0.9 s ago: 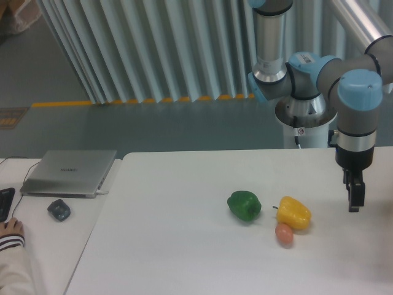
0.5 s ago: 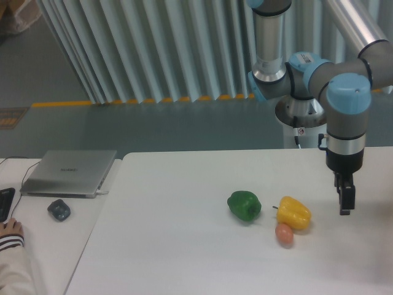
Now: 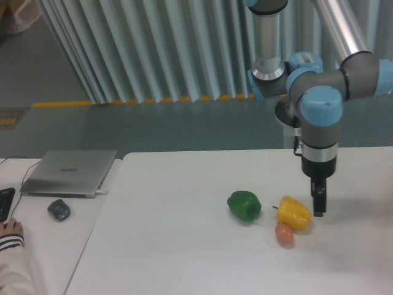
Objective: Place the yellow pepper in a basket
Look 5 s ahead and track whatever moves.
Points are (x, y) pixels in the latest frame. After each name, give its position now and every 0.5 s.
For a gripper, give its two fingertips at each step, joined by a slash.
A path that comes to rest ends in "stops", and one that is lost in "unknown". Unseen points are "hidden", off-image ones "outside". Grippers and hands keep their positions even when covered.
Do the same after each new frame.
yellow bell pepper: (294, 213) (294, 213) (294, 213) (294, 213) (295, 212) (301, 207) (327, 195) (359, 191) hidden hidden hidden
gripper: (318, 215)/(315, 189) (296, 212)/(297, 187) (290, 217)/(293, 191) (287, 220)/(290, 194) (289, 217)/(291, 200) (293, 210)/(294, 199) (320, 196)/(319, 186) (358, 192)/(357, 182) outside outside outside

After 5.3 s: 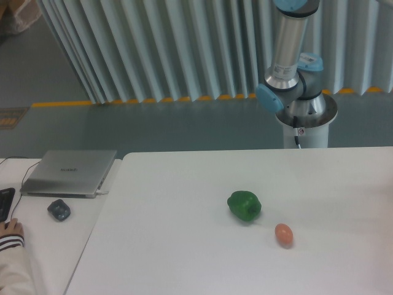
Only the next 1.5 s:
gripper: outside outside outside outside/(391, 169)

